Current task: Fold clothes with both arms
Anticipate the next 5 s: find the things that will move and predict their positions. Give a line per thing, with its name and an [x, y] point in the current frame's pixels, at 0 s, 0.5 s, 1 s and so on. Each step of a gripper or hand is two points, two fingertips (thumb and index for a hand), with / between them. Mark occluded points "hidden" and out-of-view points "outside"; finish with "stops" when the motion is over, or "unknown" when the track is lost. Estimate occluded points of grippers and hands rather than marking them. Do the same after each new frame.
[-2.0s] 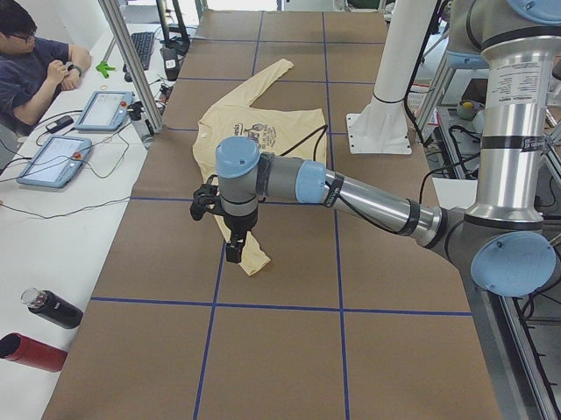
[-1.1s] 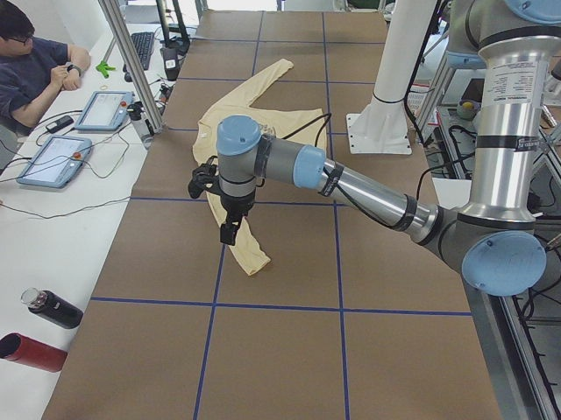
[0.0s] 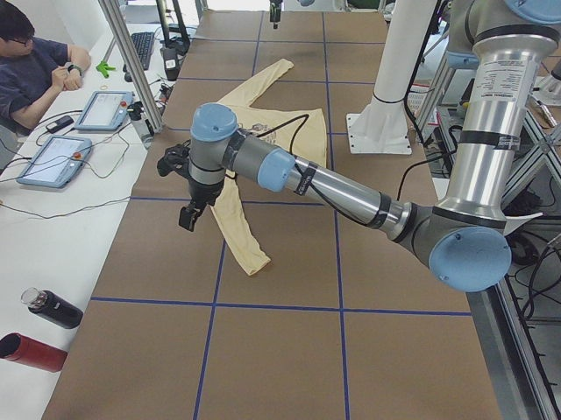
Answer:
robot's left gripper: [190, 229]/[210, 206] [190, 229]/[210, 206] [192, 231]/[211, 208] [192, 231]/[212, 208] [192, 232]/[212, 209] [193, 234]/[212, 210] [193, 235]/[212, 212] [193, 235]/[211, 212] [193, 235]/[212, 212] [193, 237]/[212, 213] [188, 245]/[208, 221]
robot's right gripper: [276, 29]/[272, 22] [277, 52]/[275, 45] [281, 62]/[279, 57] [284, 62]/[283, 57] [285, 64]/[284, 59] [285, 62]/[284, 62] [283, 60]/[283, 60] [275, 54]/[275, 54] [256, 66]/[256, 65] [237, 87]/[237, 87] [220, 113]/[220, 113]

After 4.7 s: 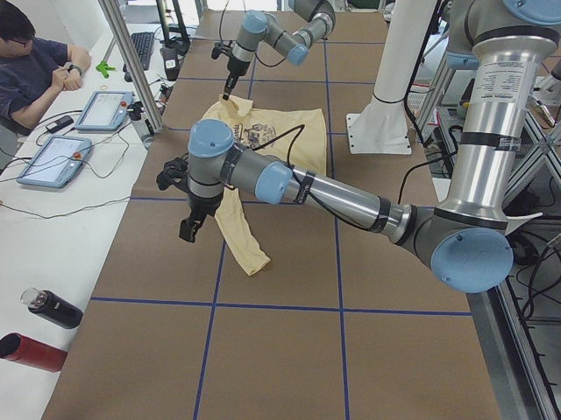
robot's left gripper: [191, 240]/[210, 216] [189, 244]/[208, 221] [191, 237]/[211, 213] [191, 235]/[211, 211] [196, 227]/[217, 206] [223, 244]/[240, 222] [229, 268]/[244, 246] [233, 285]/[246, 262] [243, 279]/[251, 259] [248, 274]/[253, 261] [249, 274]/[254, 262]
robot's right gripper: [225, 100]/[225, 100] [225, 126]/[225, 126] [228, 137]/[230, 135] [221, 136]/[229, 124] [220, 118]/[228, 106] [229, 86]/[234, 75] [252, 47]/[251, 38] [268, 28]/[265, 20] stops

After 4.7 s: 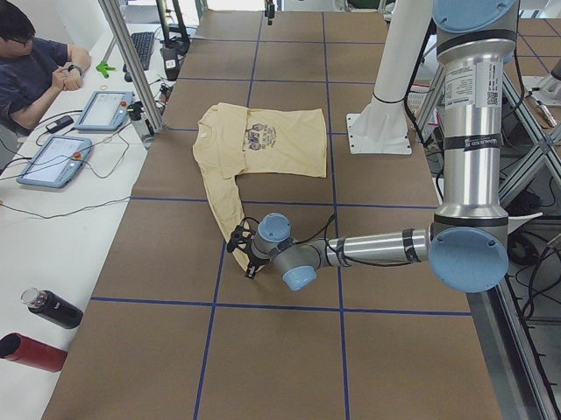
yellow long-sleeve shirt: [250, 154] [250, 154] [250, 154] [250, 154] [250, 154] [250, 153] [251, 152] [252, 148] [253, 144] stops
hand on the left: [66, 70]/[68, 74] [52, 62]/[55, 60] [38, 54]/[42, 46] [46, 58]/[51, 54] [72, 72]/[79, 78] stops
robot's left gripper: [249, 274]/[254, 261] [249, 274]/[254, 262] [249, 273]/[253, 264] [249, 274]/[253, 264] [251, 271]/[251, 269] [250, 258]/[250, 257] [247, 210]/[247, 210] [239, 137]/[239, 137] [230, 104]/[231, 104] [231, 77]/[231, 77] [241, 82]/[241, 82]

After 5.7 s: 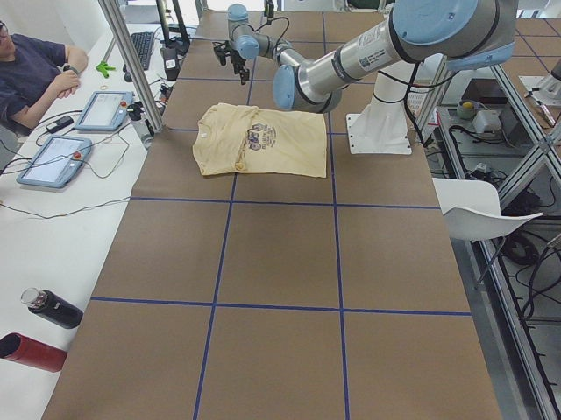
hand on the left: [74, 73]/[81, 80] [74, 73]/[81, 80] [74, 73]/[81, 80] [73, 72]/[80, 80] [73, 72]/[80, 80] [69, 69]/[76, 77] [66, 67]/[71, 74] [62, 64]/[67, 72] [65, 68]/[69, 75] stops
robot's left gripper: [243, 85]/[238, 76] [246, 86]/[242, 72] [260, 107]/[260, 92] [279, 132]/[283, 116] [296, 155]/[301, 137] [315, 171]/[318, 153] [319, 176]/[320, 163] [321, 178]/[322, 170] [323, 179]/[324, 172] stops
robot's right gripper: [270, 25]/[267, 17] [269, 25]/[266, 17] [269, 37]/[269, 30] [285, 56]/[285, 50] [309, 77]/[310, 69] [317, 83]/[317, 75] stops

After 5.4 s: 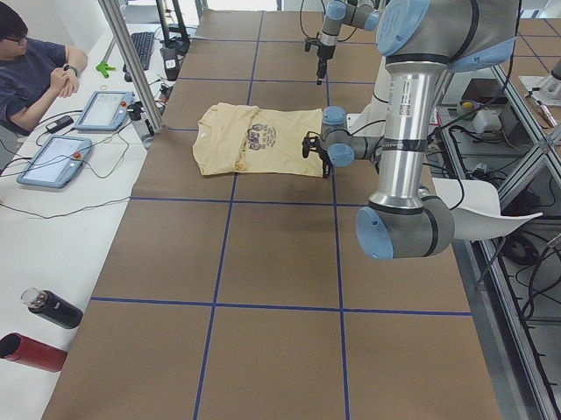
yellow long-sleeve shirt: [258, 141] [258, 141] [258, 140] [258, 140] [258, 140] [258, 140] [258, 140] [258, 140] [258, 139] [258, 138] [273, 137]
robot's left gripper: [325, 178]/[325, 174] [325, 177]/[325, 176] [325, 173]/[325, 173] [326, 171]/[326, 171] [326, 170]/[326, 170] [326, 170]/[326, 170] [326, 169]/[326, 169] [326, 169]/[326, 168] [326, 168]/[326, 168] [326, 166]/[326, 166] [339, 144]/[339, 144]
robot's right gripper: [319, 85]/[319, 76] [319, 85]/[319, 76] [321, 92]/[321, 83] [322, 105]/[322, 95] [321, 111]/[321, 105] [318, 112]/[318, 106] [318, 112]/[318, 107] [319, 113]/[319, 108] [320, 113]/[320, 110] [319, 109]/[319, 109] [326, 89]/[326, 88]

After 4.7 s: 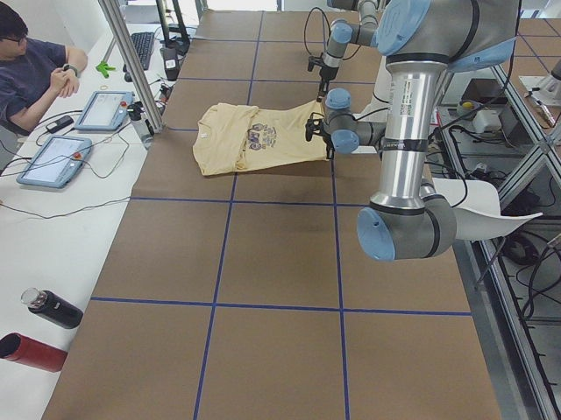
yellow long-sleeve shirt: [259, 137] [286, 136] [300, 136] [294, 140] [290, 143] [288, 143] [285, 143] stops
robot's left gripper: [329, 159]/[329, 158] [355, 125]/[355, 125] [368, 115]/[368, 115] [326, 129]/[326, 129] [291, 127]/[291, 127] [267, 139]/[267, 139] [260, 154]/[260, 153] [257, 158]/[258, 152] [256, 160]/[260, 144] [259, 162]/[263, 145] [290, 171]/[293, 154]
robot's right gripper: [319, 102]/[319, 102] [341, 77]/[341, 76] [347, 69]/[346, 69] [313, 83]/[313, 83] [287, 86]/[287, 86] [269, 87]/[269, 87] [260, 97]/[260, 96] [257, 100]/[259, 94] [257, 99]/[259, 88] [258, 97]/[260, 87] [257, 94]/[259, 84]

